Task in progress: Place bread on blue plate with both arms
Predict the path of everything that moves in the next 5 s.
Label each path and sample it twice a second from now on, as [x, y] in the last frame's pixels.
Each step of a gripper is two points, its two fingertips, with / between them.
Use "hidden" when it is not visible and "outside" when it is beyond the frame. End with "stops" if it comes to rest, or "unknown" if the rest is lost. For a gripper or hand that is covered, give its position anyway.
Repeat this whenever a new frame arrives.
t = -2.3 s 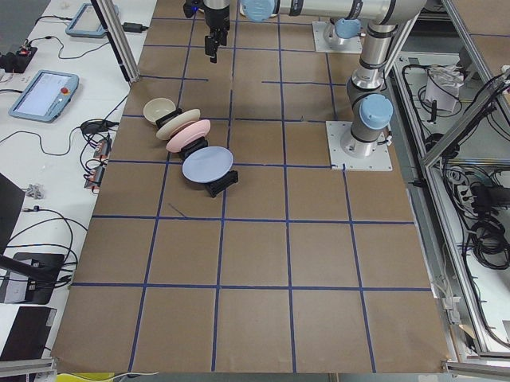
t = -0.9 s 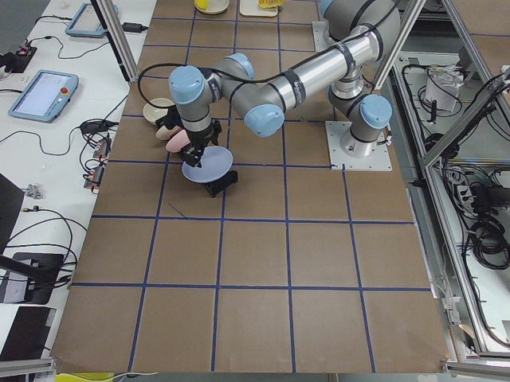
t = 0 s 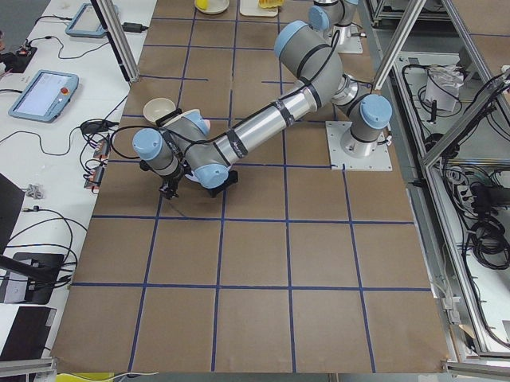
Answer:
blue plate: [207, 164] [207, 164] [207, 164] [207, 162] [208, 158] [211, 143] [220, 110] [223, 76] [222, 40] [227, 54] [233, 73]
robot's left gripper: [177, 195]/[191, 175] [182, 194]/[193, 174] [187, 193]/[196, 174] [190, 189]/[194, 178] [190, 182]/[191, 181] [195, 164]/[196, 163] [210, 135]/[210, 133] [211, 81]/[211, 80] [219, 51]/[219, 50] [228, 51]/[228, 50] [223, 62]/[223, 52]
robot's right gripper: outside outside [276, 2]/outside [276, 4]/[276, 2] outside outside outside outside outside outside [252, 4]/[252, 2]

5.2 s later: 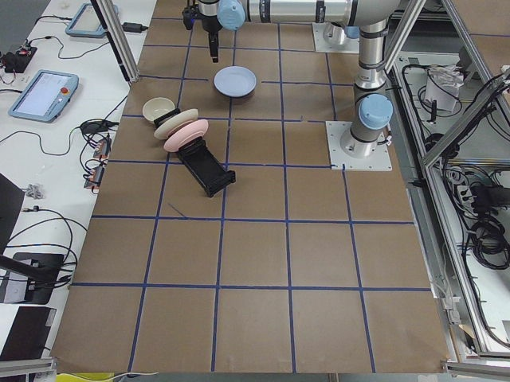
yellow bread: hidden hidden [231, 69] [233, 73] [237, 79] [240, 84] stops
robot's left gripper: [215, 62]/[216, 47] [201, 59]/[207, 42] [222, 67]/[226, 50] [223, 68]/[228, 51] [223, 69]/[228, 51] [223, 69]/[228, 51] [223, 69]/[228, 51] [222, 68]/[227, 50] [224, 64]/[228, 47] [230, 64]/[234, 45] [230, 64]/[233, 45]
robot's right gripper: [247, 17]/[247, 15] [238, 48]/[238, 46] [237, 66]/[237, 65] [240, 75]/[239, 73] [240, 79]/[239, 71] [231, 71]/[230, 60] [214, 40]/[215, 29] [223, 11]/[226, 0] outside outside outside

